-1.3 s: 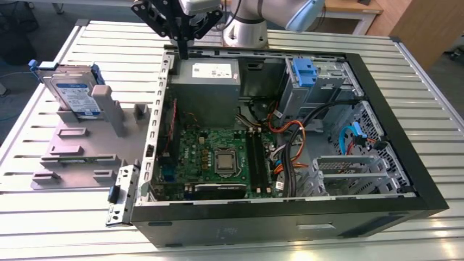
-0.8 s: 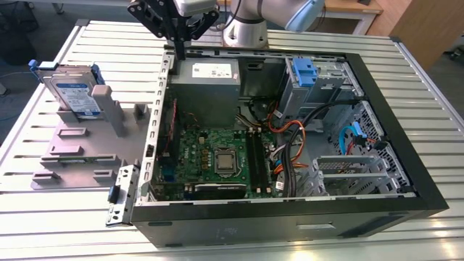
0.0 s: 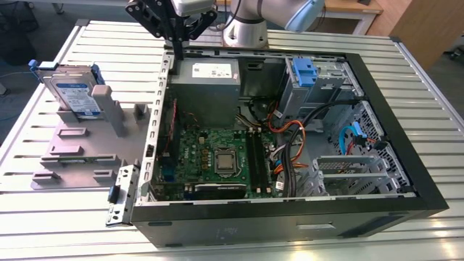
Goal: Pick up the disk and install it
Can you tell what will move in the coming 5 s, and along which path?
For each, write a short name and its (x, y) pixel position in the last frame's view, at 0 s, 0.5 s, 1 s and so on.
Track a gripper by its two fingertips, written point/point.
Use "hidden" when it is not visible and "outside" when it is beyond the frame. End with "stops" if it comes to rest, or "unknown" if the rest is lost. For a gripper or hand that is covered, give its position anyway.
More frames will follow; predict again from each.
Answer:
black robot gripper: (177, 59)/(181, 59) (176, 59)/(180, 59) (175, 59)/(179, 59) (174, 59)/(179, 59) (173, 59)/(178, 59) (171, 60)/(175, 60) (168, 61)/(173, 61) (166, 62)/(170, 62) stops

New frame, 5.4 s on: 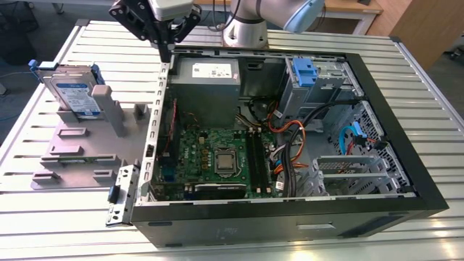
black robot gripper: (163, 62)/(167, 62) (163, 62)/(167, 62) (162, 62)/(167, 62) (162, 62)/(166, 62) (161, 62)/(165, 62) (160, 62)/(165, 62) (159, 62)/(164, 62) (157, 62)/(162, 62) (154, 62)/(159, 62) (153, 62)/(157, 62) (147, 63)/(152, 63)

